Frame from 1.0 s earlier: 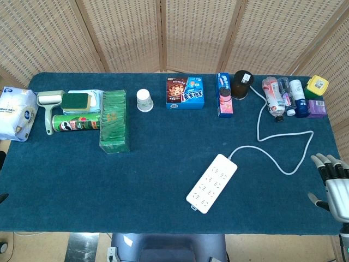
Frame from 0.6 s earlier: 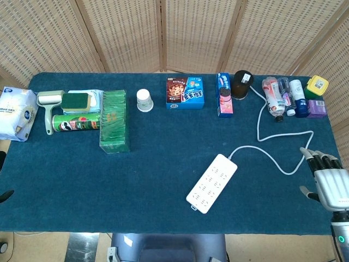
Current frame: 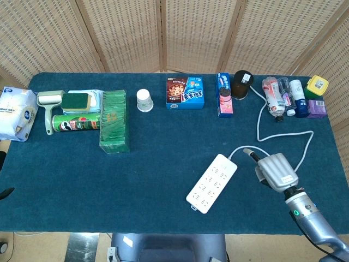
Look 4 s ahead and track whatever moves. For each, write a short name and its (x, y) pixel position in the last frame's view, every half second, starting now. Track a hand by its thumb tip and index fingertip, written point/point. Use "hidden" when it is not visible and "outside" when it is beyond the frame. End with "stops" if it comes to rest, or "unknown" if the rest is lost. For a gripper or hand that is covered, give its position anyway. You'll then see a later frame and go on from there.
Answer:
left robot hand: (14, 188)/(0, 138) (17, 187)/(4, 139) (18, 189)/(6, 142) (21, 189)/(10, 142) (20, 189)/(9, 142) (18, 188)/(7, 141) (19, 188)/(7, 141) (19, 190)/(7, 144) (20, 193)/(8, 147)
right robot hand: (257, 169)/(244, 150) (238, 174)/(227, 160) (234, 177)/(225, 165) (232, 176)/(223, 164) (232, 176)/(224, 164) (231, 176)/(222, 164) (232, 172)/(221, 159) (249, 171)/(238, 139) (283, 175)/(279, 138)

